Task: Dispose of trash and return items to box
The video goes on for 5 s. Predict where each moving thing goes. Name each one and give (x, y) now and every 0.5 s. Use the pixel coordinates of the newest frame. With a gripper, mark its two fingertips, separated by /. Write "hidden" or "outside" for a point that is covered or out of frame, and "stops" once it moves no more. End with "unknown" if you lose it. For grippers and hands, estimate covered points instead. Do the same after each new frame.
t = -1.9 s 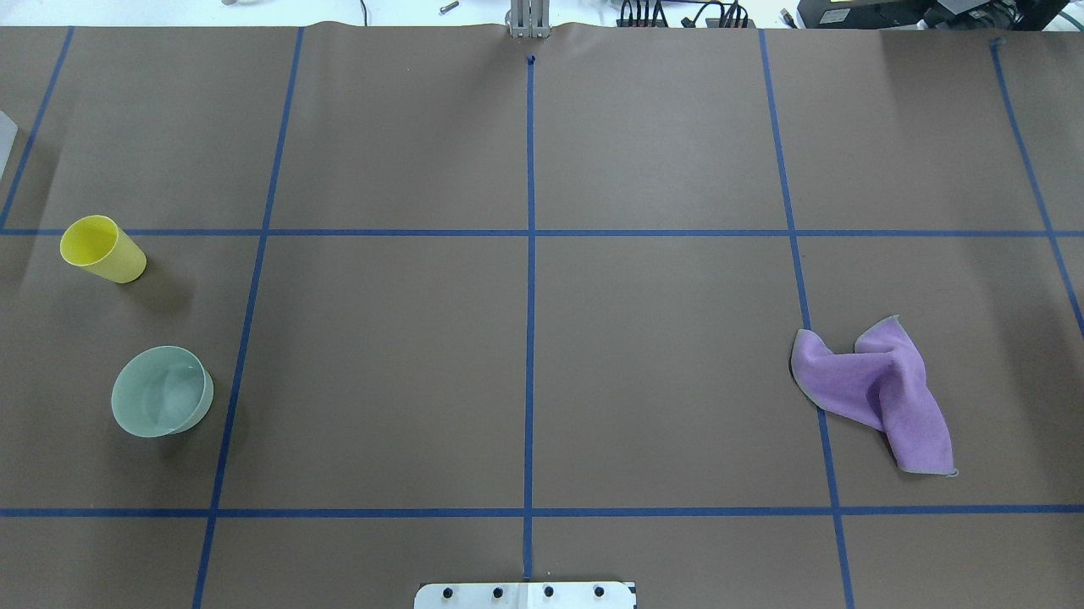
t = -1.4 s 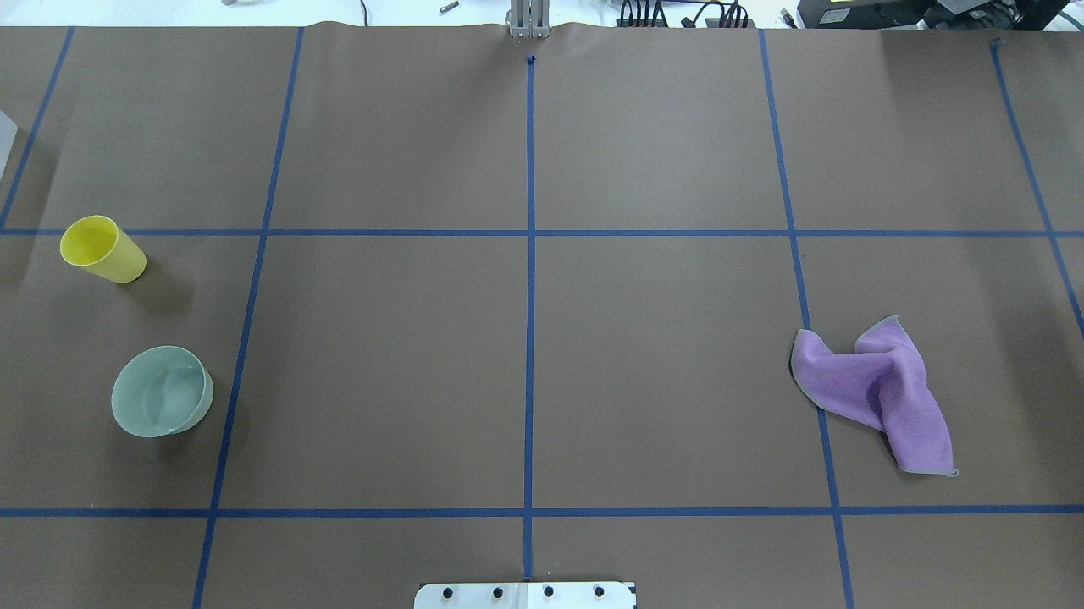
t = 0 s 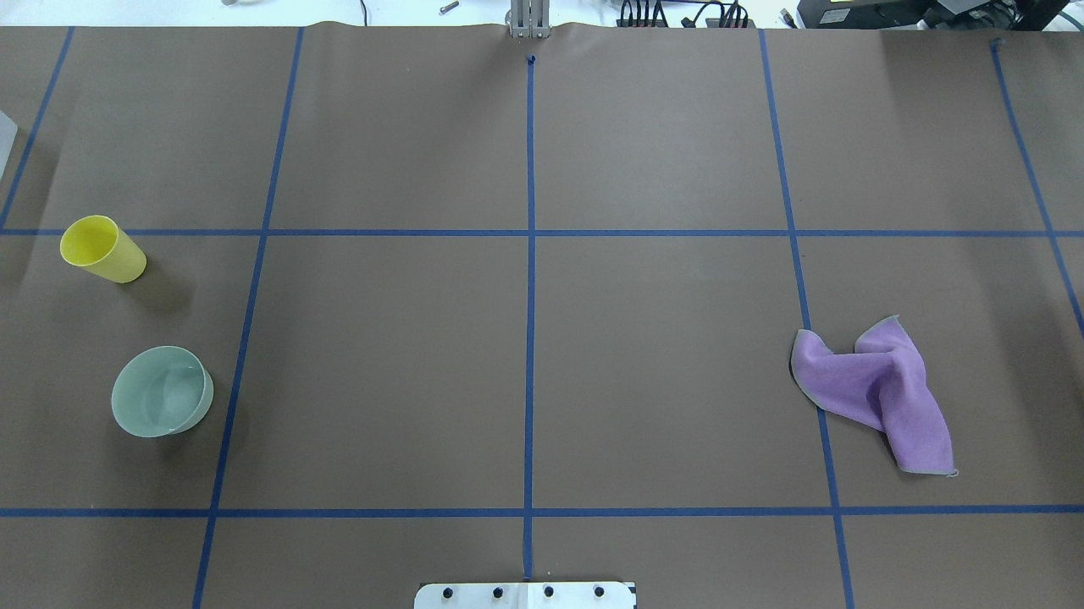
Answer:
left gripper: outside outside outside outside outside (98, 228)/(37, 249) (115, 279)/(53, 296) (134, 339)/(72, 352) (150, 392)/(92, 401) (144, 399)/(123, 402) (120, 399)/(108, 401)

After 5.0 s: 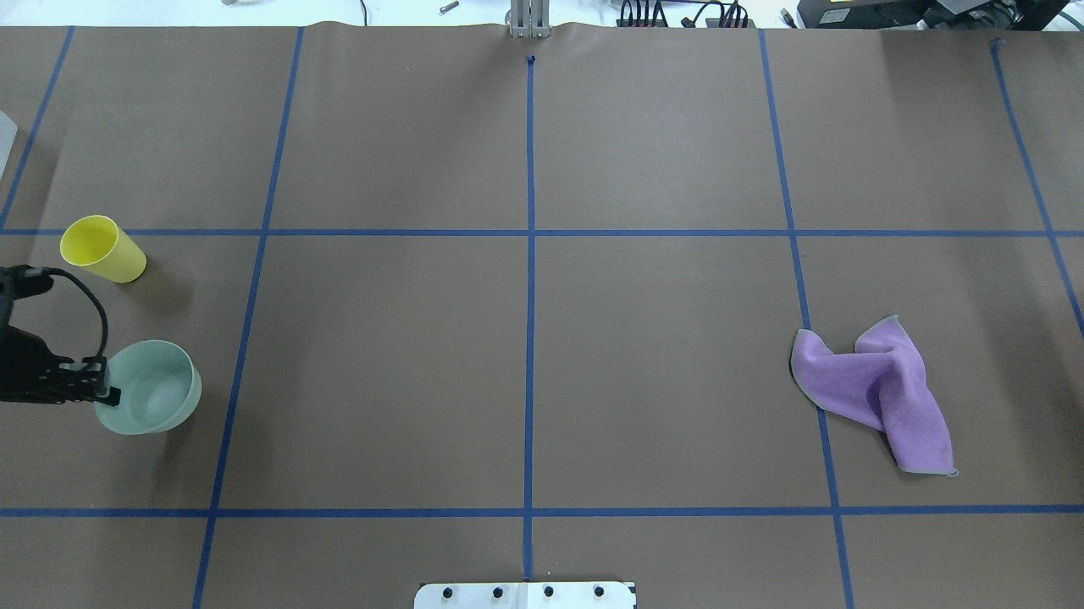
pale green bowl: (147, 387) (49, 281) hidden hidden hidden hidden hidden hidden hidden hidden hidden
left gripper: (119, 399)/(107, 401) (17, 301)/(8, 303) outside outside outside outside outside outside outside outside outside

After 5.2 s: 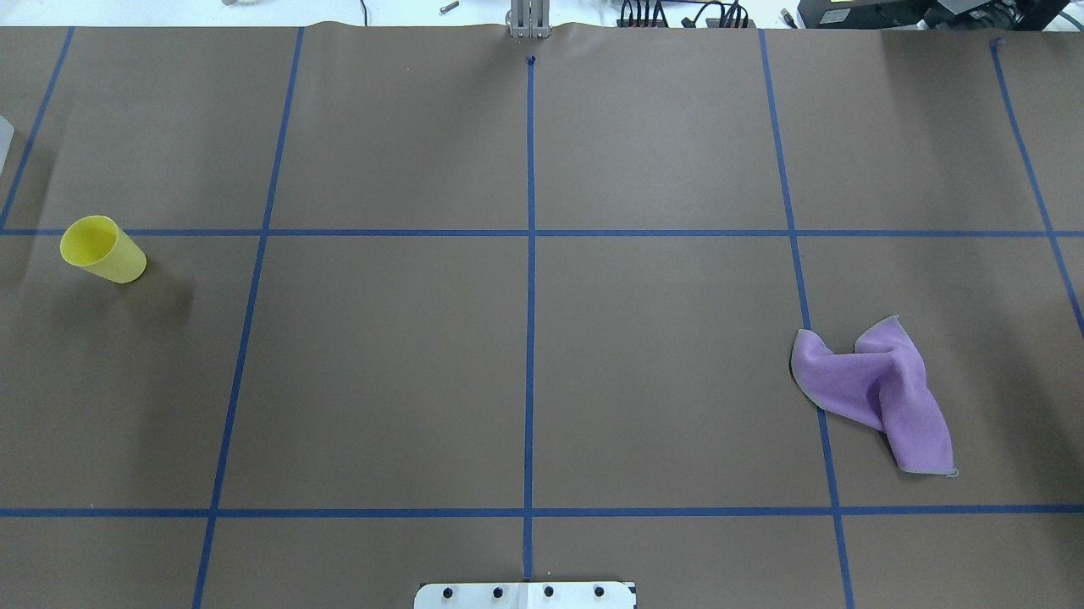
purple cloth: (881, 391) (881, 391) (881, 391) (881, 391) (878, 392) (889, 370) (947, 320) (1002, 294) (1046, 276) (1077, 264) hidden
left gripper: outside outside outside outside outside outside outside (44, 211)/(2, 226) (67, 224)/(12, 238) (89, 239)/(29, 251) (92, 249)/(64, 255)
right gripper: outside (1001, 281)/(1070, 289) (904, 307)/(971, 324) (864, 335)/(929, 352) (868, 353)/(892, 358) (895, 337)/(904, 341) (962, 291)/(970, 294) (1011, 267)/(1018, 271) outside outside outside

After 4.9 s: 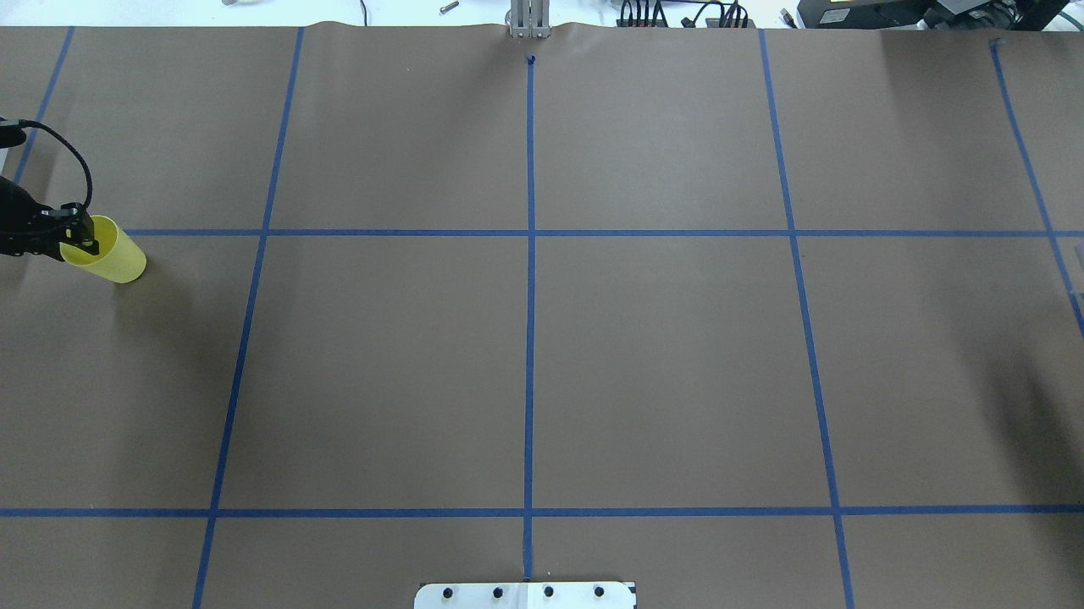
left gripper: (97, 250)/(64, 257) (75, 246)/(61, 248) outside outside outside outside outside outside outside outside outside

